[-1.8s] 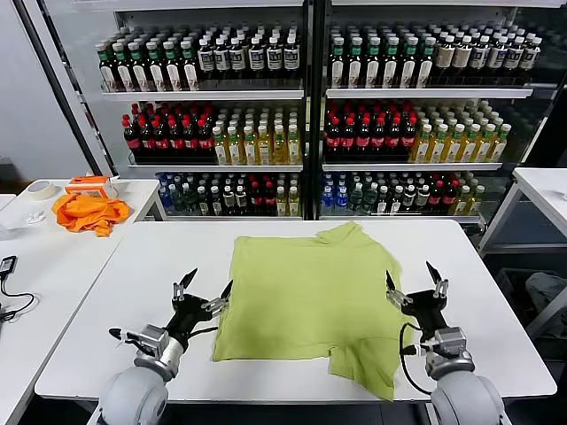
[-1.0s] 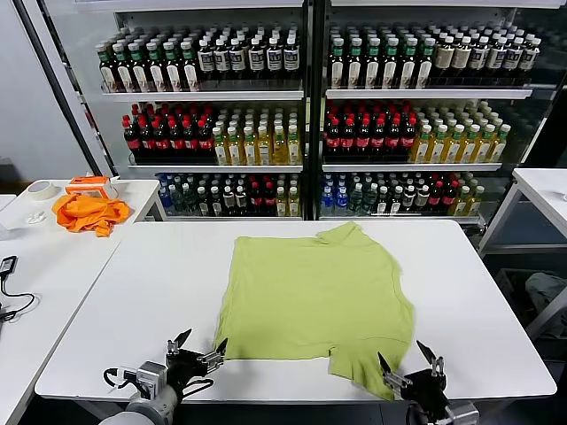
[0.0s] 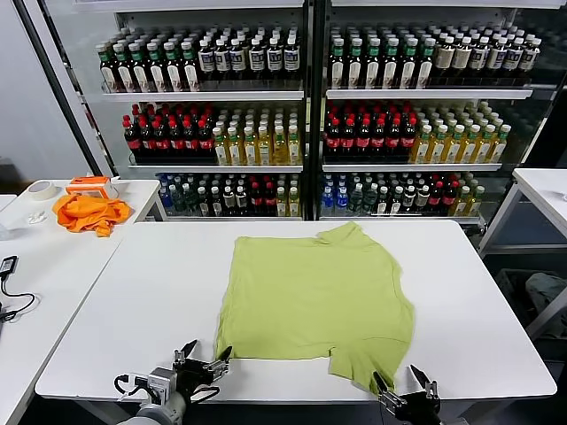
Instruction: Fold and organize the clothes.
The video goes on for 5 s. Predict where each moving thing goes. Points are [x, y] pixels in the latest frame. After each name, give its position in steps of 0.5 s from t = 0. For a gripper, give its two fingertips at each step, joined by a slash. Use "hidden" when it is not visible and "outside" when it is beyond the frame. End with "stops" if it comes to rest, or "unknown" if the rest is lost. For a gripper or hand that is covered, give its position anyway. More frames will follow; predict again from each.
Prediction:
green T-shirt: [317, 303] [317, 302] [316, 303] [313, 311] [311, 313] [310, 305] [309, 297] stops
robot's left gripper: [200, 343]/[231, 349] [217, 347]/[228, 350] [218, 343]/[220, 344] [207, 345]/[209, 346] [203, 352]/[205, 353] [213, 329]/[215, 330] [221, 303]/[222, 303] [223, 292]/[225, 293] [227, 291]/[231, 292] [212, 289]/[232, 293] [210, 303]/[240, 310]
robot's right gripper: [403, 370]/[376, 375] [386, 371]/[381, 372] [386, 365]/[383, 365] [388, 380]/[386, 381] [392, 366]/[389, 367] [391, 334]/[388, 335] [389, 322]/[387, 323] [386, 321]/[383, 322] [388, 319]/[380, 321] [408, 319]/[379, 323] [411, 331]/[381, 335]

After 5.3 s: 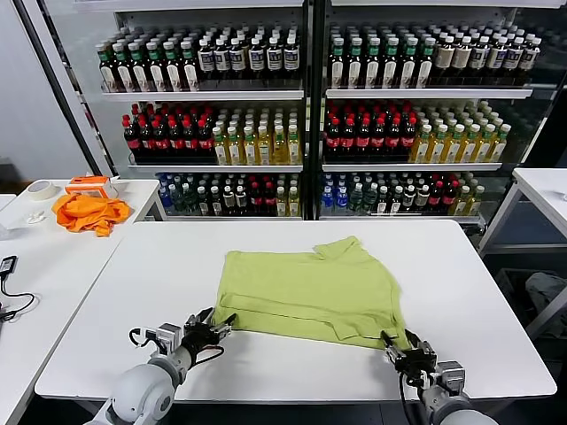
green T-shirt: [310, 294] [310, 297] [302, 318] [300, 326] [300, 326] [300, 326] [300, 326] [300, 326] [300, 326] [299, 326] [295, 324]
robot's left gripper: [214, 309]/[236, 315] [219, 318]/[223, 319] [208, 340]/[210, 341] [197, 343]/[208, 347] [180, 309]/[211, 320] [190, 281]/[221, 290] [193, 269]/[221, 276] [197, 271]/[224, 278] [199, 275]/[226, 281] [211, 280]/[223, 282] [215, 275]/[216, 275]
robot's right gripper: [401, 335]/[384, 337] [396, 338]/[393, 338] [395, 359]/[392, 360] [406, 357]/[389, 361] [414, 310]/[377, 317] [387, 263]/[354, 267] [368, 260]/[338, 262] [361, 259]/[332, 259] [356, 263]/[330, 263] [344, 263]/[335, 263] [346, 259]/[343, 259]

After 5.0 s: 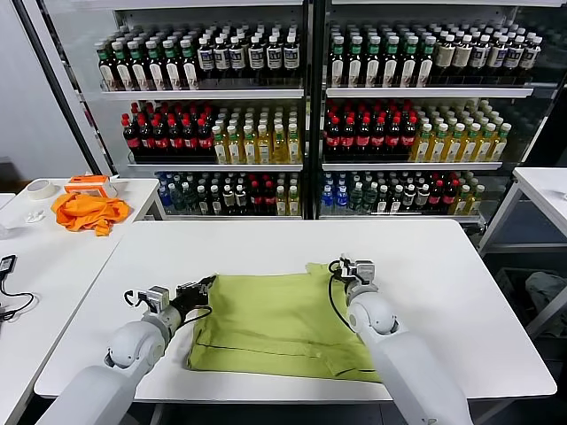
green T-shirt: [295, 324] [294, 328] [294, 334] [294, 340] [294, 341] [294, 341] [294, 341] [288, 340] [252, 333] [213, 326] [236, 328]
robot's left gripper: [215, 275]/[216, 275] [215, 282]/[216, 283] [215, 295]/[216, 296] [213, 306]/[215, 307] [206, 302]/[219, 305] [192, 317]/[224, 318] [200, 323]/[219, 323] [209, 323]/[212, 323] [150, 296]/[153, 297] [137, 279]/[140, 279] [209, 285]/[211, 285]
robot's right gripper: [346, 259]/[343, 259] [358, 272]/[356, 272] [363, 296]/[360, 296] [364, 307]/[362, 308] [376, 309]/[359, 310] [393, 315]/[356, 320] [396, 316]/[358, 321] [396, 314]/[358, 319] [401, 306]/[362, 311] [410, 302]/[370, 306] [420, 303]/[380, 306]

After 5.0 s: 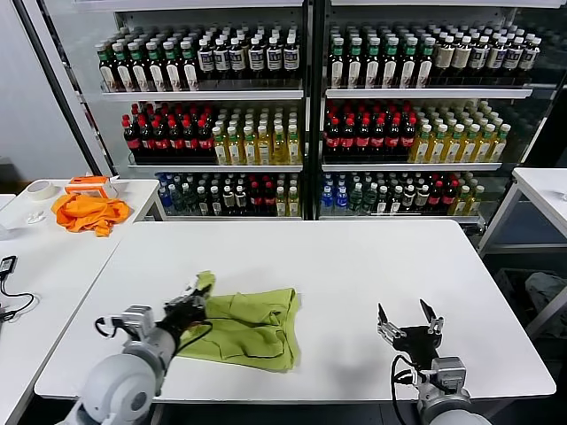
green T-shirt: [236, 328] [245, 328] [245, 328] [245, 329] [245, 329] [245, 329] [242, 326] [191, 315] [169, 302] [155, 297] [148, 300]
robot's left gripper: [209, 285]/[211, 285] [255, 291]/[257, 292] [276, 291]/[282, 292] [251, 281]/[275, 285] [198, 303]/[231, 306] [193, 315]/[220, 317] [205, 320]/[211, 321] [164, 296]/[167, 296] [166, 270]/[169, 270] [118, 256]/[121, 257] [169, 285]/[171, 286]

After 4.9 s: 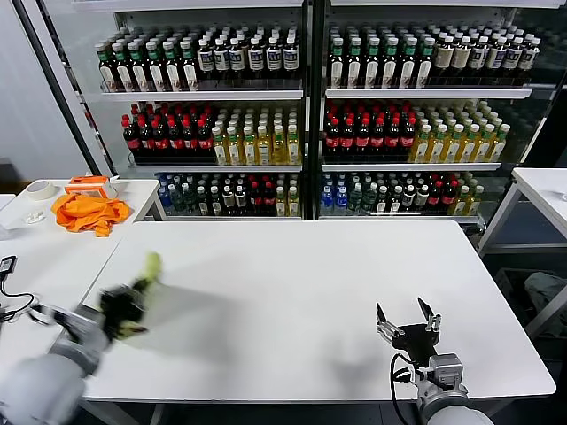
green T-shirt: [136, 299] [198, 304] [222, 308] [235, 312] [247, 315] [247, 315] [246, 315] [245, 314] [273, 314] [303, 310] [306, 310]
robot's left gripper: [145, 272]/[147, 274] [220, 288]/[222, 288] [254, 269]/[264, 271] [220, 252]/[250, 258] [171, 257]/[208, 265] [164, 265]/[201, 273] [163, 269]/[200, 277] [164, 273]/[200, 281] [166, 273]/[202, 282] [176, 267]/[212, 276] [181, 259]/[217, 272]
robot's right gripper: [417, 301]/[378, 306] [416, 301]/[377, 306] [418, 298]/[379, 304] [401, 298]/[363, 304] [338, 307]/[305, 311] [310, 317]/[278, 322] [297, 321]/[281, 323] [288, 322]/[285, 322] [314, 310]/[312, 310] [347, 303]/[345, 303] [385, 276]/[363, 280]

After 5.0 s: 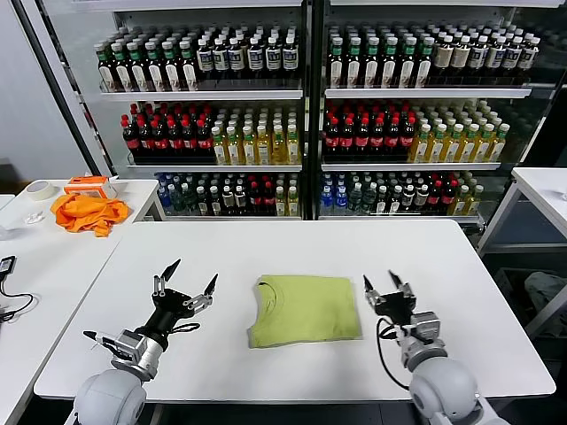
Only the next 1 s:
robot's right gripper: [385, 276]/[363, 280] [439, 262]/[401, 266] [455, 259]/[416, 264]

